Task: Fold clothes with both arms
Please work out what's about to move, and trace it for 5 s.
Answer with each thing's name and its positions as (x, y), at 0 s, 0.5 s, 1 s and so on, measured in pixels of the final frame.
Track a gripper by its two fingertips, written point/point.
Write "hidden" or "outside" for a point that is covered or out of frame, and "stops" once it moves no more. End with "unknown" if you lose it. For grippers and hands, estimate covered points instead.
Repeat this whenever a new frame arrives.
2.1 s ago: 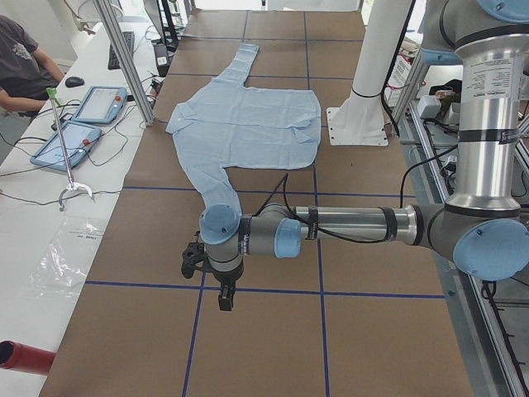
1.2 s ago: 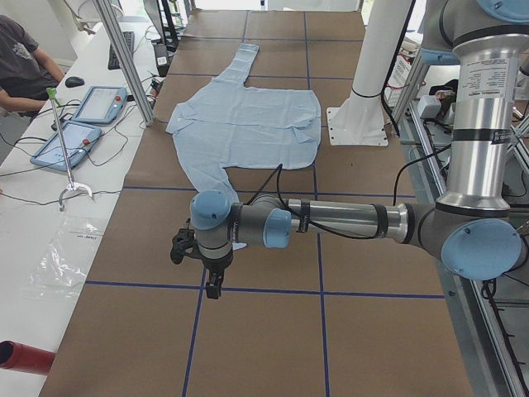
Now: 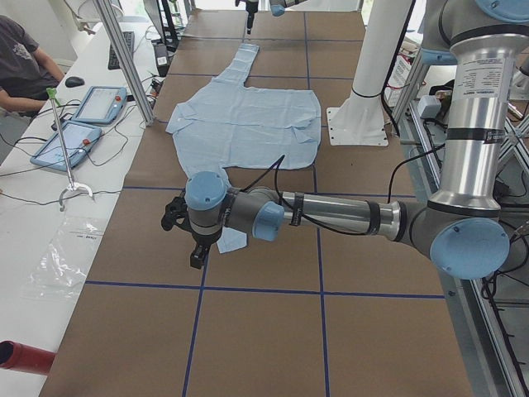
robot's left gripper: (201, 262)/(214, 235) (200, 262)/(213, 236) (200, 262)/(213, 235) (199, 260)/(212, 234) (199, 260)/(212, 233) (199, 260)/(212, 233) (199, 260)/(212, 234) (199, 261)/(212, 234) (199, 262)/(212, 235) (200, 265)/(212, 238) (199, 274)/(212, 247)
robot's right gripper: (250, 34)/(252, 27) (249, 44)/(250, 37) (251, 48)/(252, 41) (250, 49)/(251, 43) (250, 49)/(251, 44) (250, 48)/(251, 44) (250, 48)/(251, 45) (248, 44)/(248, 44) (240, 39)/(240, 39) (222, 38)/(222, 38) (212, 55)/(212, 55)

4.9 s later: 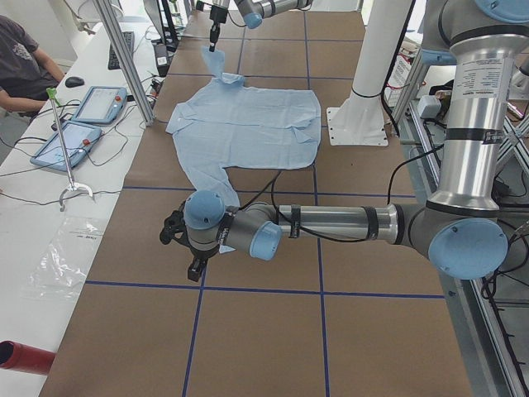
robot's left gripper: (199, 274)/(212, 247) (199, 277)/(212, 250) (199, 278)/(212, 250) (199, 278)/(211, 251) (197, 283)/(209, 255) (197, 274)/(203, 247) (216, 261)/(215, 236) (233, 249)/(229, 228) (238, 250)/(234, 232) stops
robot's right gripper: (212, 52)/(212, 52) (212, 83)/(212, 83) (212, 113)/(212, 113) (208, 128)/(208, 126) (209, 130)/(208, 121) (213, 116)/(214, 104) (218, 89)/(217, 78) (223, 70)/(222, 60) (226, 67)/(225, 57) stops

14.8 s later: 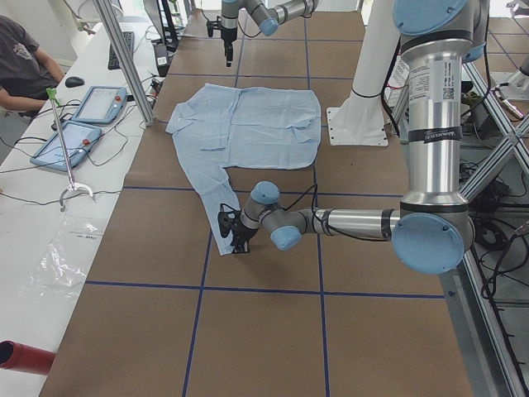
light blue long-sleeved shirt: (240, 141) (240, 141) (240, 139) (241, 137) (242, 134) (245, 129) stops
robot's left gripper: (234, 253)/(232, 245) (234, 252)/(233, 247) (233, 245)/(233, 245) (225, 198)/(225, 198) (208, 140)/(208, 140) (198, 91)/(198, 91) (203, 82)/(203, 82) (223, 93)/(223, 93) (239, 89)/(235, 82) (237, 93)/(231, 77) (244, 109)/(239, 93)
robot's right gripper: (229, 67)/(227, 57) (229, 67)/(228, 57) (230, 67)/(228, 57) (233, 63)/(232, 53) (240, 56)/(238, 47) (244, 47)/(242, 39) (244, 45)/(242, 36) (244, 46)/(242, 37) (242, 46)/(241, 37) (241, 46)/(239, 38) (247, 57)/(247, 50)

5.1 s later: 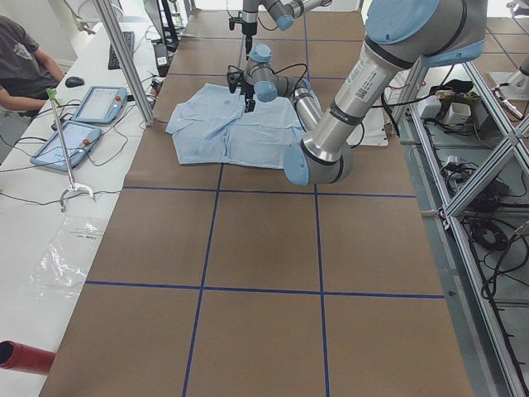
robot's left gripper: (246, 112)/(242, 96) (256, 128)/(255, 112) (262, 127)/(262, 110) (267, 121)/(266, 104) (267, 120)/(266, 103) (267, 121)/(266, 103) (267, 121)/(266, 104) (266, 122)/(266, 105) (268, 127)/(267, 111) (292, 152)/(289, 137) (299, 166)/(295, 151)
robot's right gripper: (249, 61)/(249, 53) (270, 79)/(270, 72) (287, 83)/(287, 75) (299, 89)/(299, 80) (305, 93)/(304, 84) (308, 94)/(307, 87) (308, 94)/(308, 90) stops

